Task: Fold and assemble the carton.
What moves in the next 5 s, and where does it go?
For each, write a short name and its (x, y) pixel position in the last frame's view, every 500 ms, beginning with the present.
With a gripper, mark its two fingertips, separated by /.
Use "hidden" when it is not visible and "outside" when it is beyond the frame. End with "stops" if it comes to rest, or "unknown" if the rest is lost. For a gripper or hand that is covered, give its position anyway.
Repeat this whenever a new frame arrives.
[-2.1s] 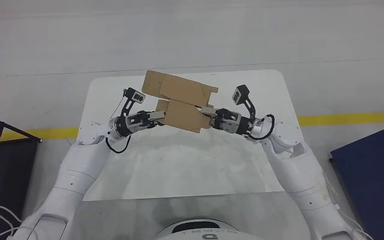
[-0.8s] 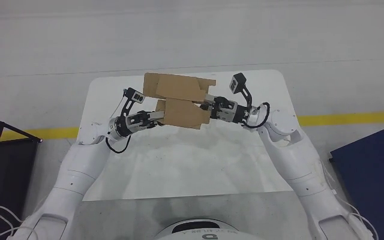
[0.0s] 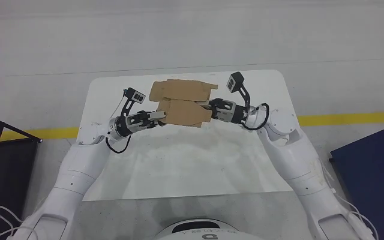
brown cardboard carton: (182, 101) (201, 81) (197, 87) (192, 91) (194, 89) (190, 87) (179, 84) (170, 80) (166, 85) (165, 86) (169, 91)
robot's left gripper: (169, 114)/(165, 112) (171, 118)/(153, 110) (171, 118)/(151, 110) (171, 117)/(157, 110) (171, 118)/(152, 110) (167, 102)/(147, 91) (181, 98)/(167, 88) (173, 93)/(169, 90) (169, 98)/(164, 95) (168, 99)/(163, 97) (172, 104)/(168, 102)
robot's right gripper: (194, 101)/(194, 101) (211, 82)/(211, 82) (204, 88)/(204, 88) (198, 92)/(198, 92) (203, 90)/(203, 90) (196, 87)/(196, 87) (182, 91)/(182, 91) (179, 95)/(180, 94) (187, 94)/(195, 93) (189, 91)/(193, 91) (186, 94)/(191, 94)

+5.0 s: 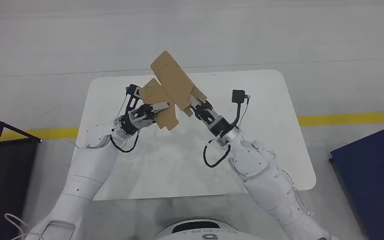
brown cardboard carton: (169, 91) (168, 93) (171, 94) (175, 95) (174, 98) (172, 102) (175, 101) (174, 104) (168, 111) (167, 115) (163, 116)
robot's left gripper: (172, 104)/(168, 102) (172, 107)/(168, 105) (169, 113)/(150, 105) (162, 111)/(135, 100) (164, 109)/(141, 96) (164, 108)/(144, 93) (144, 103)/(118, 88) (139, 97)/(107, 81) (142, 97)/(102, 78) (151, 111)/(121, 87) (154, 107)/(117, 83)
robot's right gripper: (186, 94)/(191, 94) (186, 95)/(186, 95) (196, 89)/(196, 89) (191, 93)/(191, 93) (184, 100)/(184, 100) (177, 110)/(177, 110) (188, 101)/(188, 100) (183, 105)/(184, 105) (183, 109)/(183, 109) (182, 108)/(182, 108) (178, 109)/(178, 109)

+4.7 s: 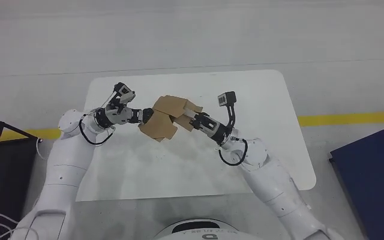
brown cardboard carton: (168, 116) (160, 115) (162, 119) (163, 121) (157, 116) (141, 97) (147, 95) (166, 97) (167, 98) (167, 105) (166, 118)
robot's left gripper: (155, 116)/(128, 91) (153, 106)/(114, 81) (163, 119)/(138, 100) (159, 117)/(147, 110) (151, 109)/(146, 107) (126, 85)/(118, 81) (128, 83)/(120, 78) (163, 86)/(156, 80) (168, 89)/(162, 82) (169, 97)/(163, 90) (171, 101)/(165, 94)
robot's right gripper: (181, 108)/(181, 108) (174, 115)/(174, 115) (174, 120)/(174, 120) (177, 121)/(177, 121) (177, 122)/(176, 123) (213, 109)/(195, 116) (214, 103)/(204, 112) (197, 97)/(193, 100) (189, 99)/(188, 100) (209, 93)/(204, 100) (184, 110)/(186, 109)

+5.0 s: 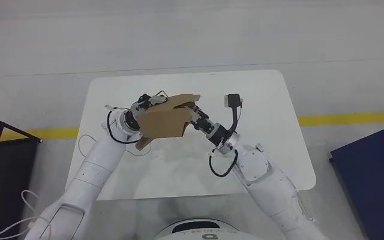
robot's left gripper: (171, 101)/(165, 94) (172, 104)/(166, 97) (161, 97)/(155, 91) (174, 100)/(169, 94) (171, 98)/(165, 91) (170, 96)/(164, 90) (171, 97)/(166, 90) (173, 97)/(168, 90) (170, 95)/(165, 88) (174, 99)/(169, 92) (172, 102)/(167, 95)
robot's right gripper: (184, 110)/(186, 109) (170, 116)/(181, 113) (192, 103)/(197, 105) (183, 108)/(195, 99) (179, 104)/(195, 100) (182, 100)/(197, 97) (195, 91)/(205, 96) (181, 97)/(194, 99) (208, 92)/(206, 93) (232, 85)/(206, 88) (232, 78)/(194, 93)

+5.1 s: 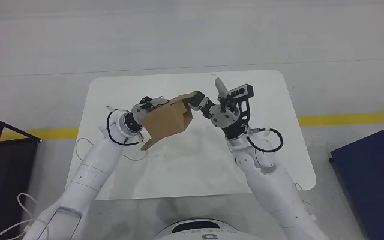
robot's left gripper: (172, 103)/(167, 96) (173, 102)/(168, 95) (173, 102)/(168, 95) (175, 103)/(170, 95) (178, 107)/(174, 100) (180, 111)/(176, 104) (181, 113)/(177, 105) (178, 110)/(173, 102) (177, 107)/(172, 99) (179, 109)/(175, 101) (179, 111)/(175, 103)
robot's right gripper: (222, 79)/(190, 94) (194, 87)/(180, 101) (184, 102)/(183, 102) (194, 92)/(186, 105) (205, 88)/(183, 116) (190, 111)/(186, 119) (189, 120)/(189, 120) (188, 111)/(189, 126) (186, 111)/(191, 139) (184, 115)/(187, 139) (181, 121)/(183, 135)

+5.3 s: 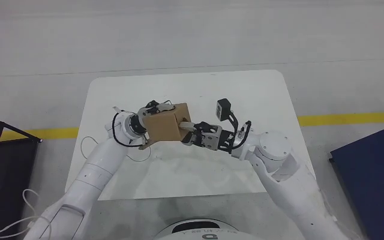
robot's left gripper: (178, 109)/(174, 102) (179, 108)/(175, 101) (174, 106)/(170, 99) (174, 106)/(170, 99) (170, 101)/(164, 94) (174, 100)/(169, 92) (173, 100)/(168, 93) (173, 104)/(168, 96) (174, 106)/(169, 99) stops
robot's right gripper: (180, 122)/(181, 133) (176, 120)/(178, 134) (185, 114)/(185, 132) (199, 106)/(193, 134) (195, 100)/(191, 128) (184, 101)/(185, 129) (199, 93)/(198, 121) (201, 73)/(191, 106) (179, 81)/(177, 100) (195, 80)/(188, 105) (181, 88)/(178, 111)

